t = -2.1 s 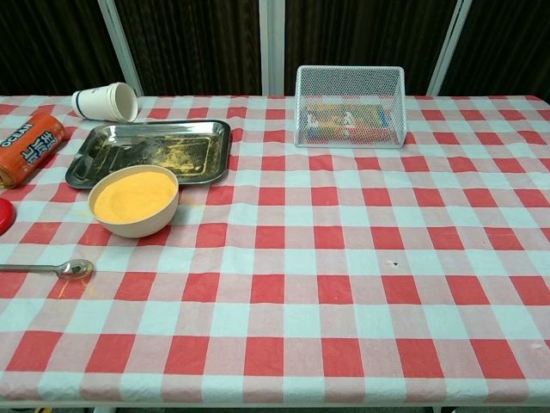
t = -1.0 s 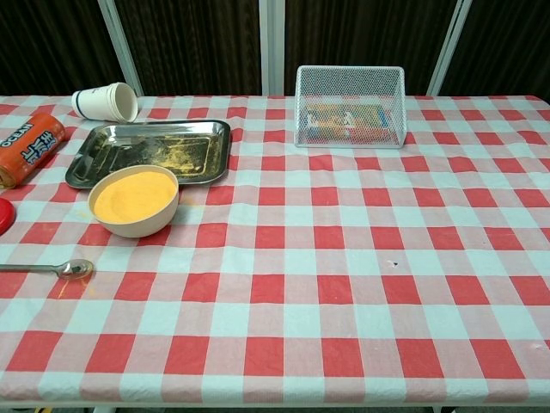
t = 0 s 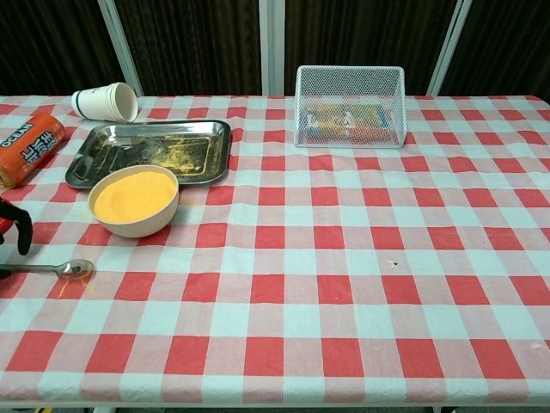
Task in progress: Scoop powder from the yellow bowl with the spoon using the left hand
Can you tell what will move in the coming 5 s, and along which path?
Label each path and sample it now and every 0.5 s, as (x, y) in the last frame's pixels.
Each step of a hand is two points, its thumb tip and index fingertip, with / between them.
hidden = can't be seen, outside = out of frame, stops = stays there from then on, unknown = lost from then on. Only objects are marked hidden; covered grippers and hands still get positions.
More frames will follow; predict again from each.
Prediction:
metal spoon: (36, 268) (36, 268) (34, 266) (31, 241) (58, 158) (98, 172) (104, 180) (103, 180) (102, 182) (96, 177) (93, 153)
five-fingered robot hand: (9, 274)/(23, 252) (18, 272)/(26, 261) (15, 269)/(21, 258) (13, 243)/(19, 232) (40, 157)/(47, 146) (82, 168)/(93, 158) (87, 175)/(103, 161) (88, 178)/(101, 165) (89, 182)/(99, 173) (85, 178)/(92, 169) (74, 143)/(82, 135)

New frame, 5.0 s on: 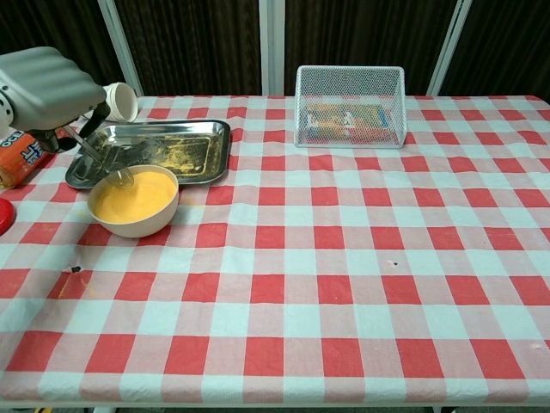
metal spoon: (93, 153) (106, 151) (113, 159) (116, 174) (108, 173) (96, 161) (95, 156) (107, 170) (105, 176) (97, 170) (97, 163)
five-fingered robot hand: (74, 143)/(82, 135) (86, 139)/(97, 129) (95, 147)/(106, 136) (98, 165)/(109, 153) (88, 166)/(97, 156) (73, 151)/(80, 142) (74, 144)/(82, 133) (88, 160)/(99, 149) (84, 167)/(93, 157) (75, 161)/(81, 153) (74, 155)/(80, 146)

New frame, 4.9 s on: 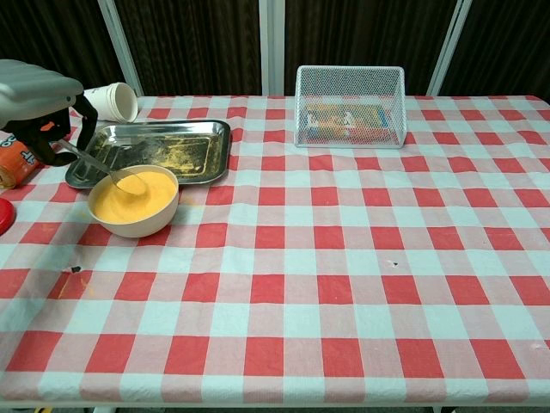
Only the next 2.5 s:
metal spoon: (98, 164) (93, 157) (100, 148) (100, 143) (121, 132) (121, 119)
five-fingered robot hand: (75, 157)/(81, 148) (69, 148)/(76, 139) (80, 137)/(89, 126) (82, 132)/(93, 120) (95, 122)/(102, 111) (101, 119)/(105, 109)

